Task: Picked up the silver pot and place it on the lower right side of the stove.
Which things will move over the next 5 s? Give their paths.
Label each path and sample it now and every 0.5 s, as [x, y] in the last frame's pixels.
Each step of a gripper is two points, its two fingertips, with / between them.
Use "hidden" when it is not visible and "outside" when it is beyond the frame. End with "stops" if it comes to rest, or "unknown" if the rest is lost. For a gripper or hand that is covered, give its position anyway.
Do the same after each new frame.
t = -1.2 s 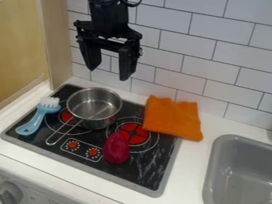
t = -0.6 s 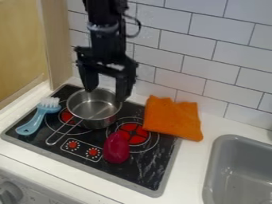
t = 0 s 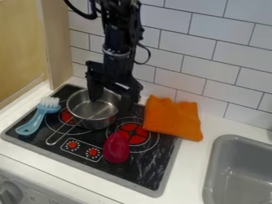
silver pot: [92, 110] [92, 110] [91, 110] [88, 107] [85, 102] [115, 107] [145, 112] [169, 120] [171, 142] [174, 164] [174, 170]
black robot gripper: [94, 101]/[124, 114] [98, 108]/[124, 120] [105, 115]/[120, 121] [106, 113]/[113, 116] [105, 108]/[110, 111] [138, 115]/[145, 118] [172, 122]/[179, 126] [198, 133]/[206, 138] [198, 158]/[204, 163] [197, 183]/[203, 189] [195, 188]/[203, 198]

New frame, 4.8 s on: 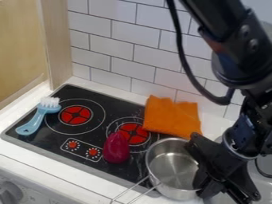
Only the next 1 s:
black robot gripper: [196, 189]/[201, 196] [194, 186]/[206, 202] [188, 178]/[221, 202]

